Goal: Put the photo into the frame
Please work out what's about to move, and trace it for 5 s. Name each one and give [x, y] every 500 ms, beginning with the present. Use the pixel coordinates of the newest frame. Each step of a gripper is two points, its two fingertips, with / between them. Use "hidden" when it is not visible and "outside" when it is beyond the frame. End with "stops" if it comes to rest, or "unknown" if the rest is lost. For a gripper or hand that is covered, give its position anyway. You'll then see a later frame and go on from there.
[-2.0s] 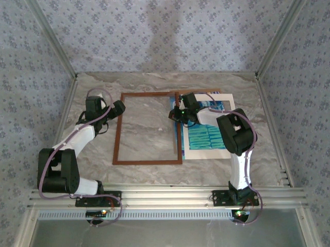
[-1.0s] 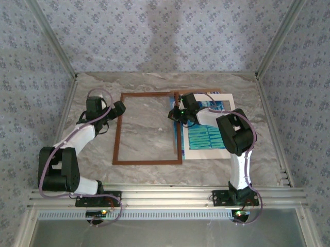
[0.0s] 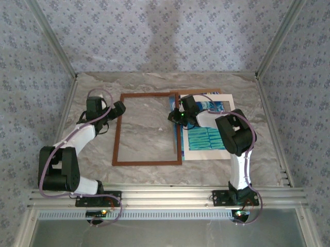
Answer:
wooden picture frame: [148, 128] [148, 128] [148, 128] [152, 128] [153, 128] [153, 128] [153, 128] [153, 128] [153, 128] [146, 126] [139, 124]
robot's left gripper: [109, 114]/[122, 106] [108, 114]/[122, 106] [108, 114]/[122, 106] [109, 115]/[122, 107] [109, 115]/[122, 107] [109, 115]/[122, 107] [111, 116]/[125, 108] [112, 115]/[125, 109] [116, 119]/[127, 116] [114, 117]/[121, 115] [102, 113]/[111, 111]
robot's right gripper: [168, 119]/[169, 119] [166, 116]/[169, 118] [163, 116]/[170, 119] [164, 117]/[173, 120] [167, 115]/[177, 119] [175, 114]/[185, 117] [164, 120]/[175, 120] [170, 121]/[181, 120] [183, 122]/[195, 123] [189, 121]/[200, 125] [189, 121]/[200, 124]

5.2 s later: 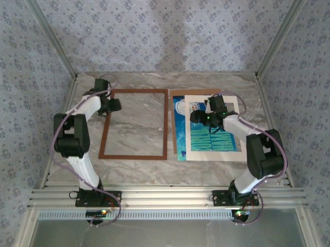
white mat border: [214, 127] [214, 127] [214, 127] [214, 127] [213, 126] [212, 124] [211, 124] [209, 126] [208, 128] [207, 127] [206, 126]
robot's left gripper: [106, 111]/[118, 108] [161, 113]/[172, 111] [183, 118]/[193, 118] [186, 121]/[196, 122] [186, 120]/[196, 122] [185, 119]/[194, 121] [185, 118]/[189, 119] [186, 117]/[188, 118] [185, 116]/[187, 117] [184, 116]/[185, 116] [182, 115]/[183, 116]
robot's right gripper: [193, 118]/[205, 121] [200, 122]/[213, 126] [212, 122]/[224, 127] [235, 116]/[248, 124] [230, 118]/[241, 126] [225, 119]/[234, 126] [225, 119]/[234, 126] [227, 118]/[239, 125] [229, 120]/[243, 129] [227, 126]/[240, 135] [225, 125]/[238, 134]

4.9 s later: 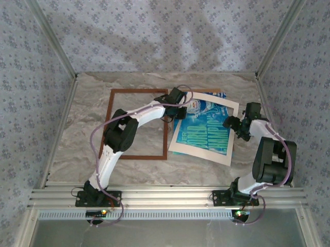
white mat border: [206, 127] [206, 122] [205, 121] [202, 109] [183, 105] [153, 109] [138, 116] [136, 119] [136, 121] stops
robot's left gripper: [182, 116]/[184, 116] [181, 115]/[182, 115] [180, 116]/[181, 116] [171, 111]/[181, 112] [104, 96]/[116, 89] [79, 103]/[90, 92] [84, 106]/[94, 95] [90, 106]/[101, 97] [98, 107]/[110, 98] [106, 107]/[119, 100] [131, 109]/[144, 105]
robot's right gripper: [226, 125]/[239, 134] [224, 121]/[234, 131] [228, 116]/[231, 119] [226, 102]/[226, 102] [180, 68]/[180, 68] [159, 83]/[159, 83] [158, 104]/[158, 104] [157, 111]/[158, 111] [155, 114]/[160, 117] [155, 117]/[165, 119] [178, 111]/[191, 114]

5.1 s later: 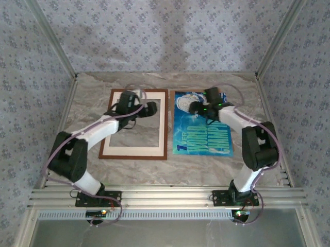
blue photo with white back: [202, 122] [202, 122] [202, 122] [202, 122] [202, 123] [201, 124] [201, 124] [199, 119] [194, 109] [188, 103] [186, 102]
robot's left gripper: [141, 109]/[154, 107] [172, 115]/[186, 117] [176, 117]/[189, 120] [176, 117]/[189, 120] [177, 117]/[190, 120] [177, 117]/[190, 120] [177, 117]/[190, 119] [183, 114]/[196, 117] [196, 108]/[209, 113] [197, 110]/[210, 115] [203, 110]/[208, 111]
robot's right gripper: [191, 110]/[206, 113] [217, 118]/[232, 124] [216, 107]/[229, 113] [216, 106]/[228, 111] [218, 108]/[228, 113] [220, 107]/[229, 112] [223, 112]/[224, 112] [223, 105]/[223, 105] [216, 93]/[216, 94] [208, 87]/[208, 87] [207, 87]/[207, 87]

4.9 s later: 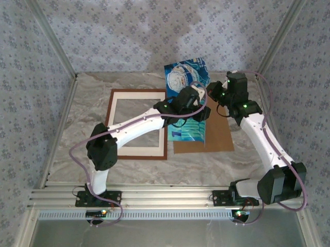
blue photo with white back: [186, 102] [190, 99] [198, 92] [173, 101] [151, 120] [144, 120] [139, 122] [138, 122] stops
robot's left gripper: [202, 109]/[208, 112] [204, 111]/[204, 111] [196, 100]/[196, 100] [143, 115]/[144, 115] [128, 124]/[128, 124] [120, 122]/[120, 122] [116, 119]/[116, 119] [113, 123]/[114, 123] [113, 123]/[114, 123] [109, 121]/[119, 121] [114, 112]/[130, 112]
robot's right gripper: [207, 87]/[207, 88] [207, 86]/[209, 88] [221, 60]/[233, 67] [221, 65]/[233, 71] [207, 76]/[218, 82] [200, 78]/[211, 83] [199, 80]/[212, 83] [198, 83]/[211, 86] [198, 83]/[211, 87] [197, 85]/[211, 88] [200, 95]/[215, 100]

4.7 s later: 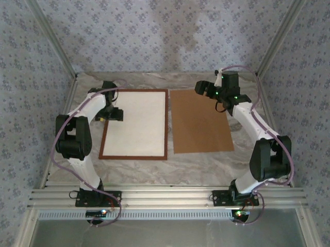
wooden picture frame: [136, 123] [136, 123] [135, 123] [135, 122] [133, 122] [132, 122] [131, 122] stops
blue photo with white back: [136, 123] [136, 123] [135, 123] [135, 122] [133, 122] [132, 122] [131, 122] stops
brown backing board: [200, 120] [200, 120] [200, 120] [200, 120] [200, 120] [200, 120] [199, 120] [198, 118] [197, 115] [195, 111] [195, 111]
robot's left gripper: [103, 120]/[118, 120] [144, 109]/[158, 111] [172, 114]/[185, 116] [168, 114]/[181, 116] [170, 113]/[183, 115] [170, 115]/[184, 117] [171, 115]/[184, 117] [171, 115]/[184, 116] [170, 115]/[184, 115] [169, 114]/[182, 113] [167, 113]/[180, 111]
robot's right gripper: [197, 86]/[211, 90] [211, 102]/[226, 108] [212, 108]/[229, 112] [212, 110]/[228, 113] [212, 110]/[228, 114] [213, 113]/[229, 117] [215, 112]/[228, 117] [216, 115]/[225, 121] [221, 108]/[226, 114] [219, 98]/[222, 102] [214, 92]/[218, 96]

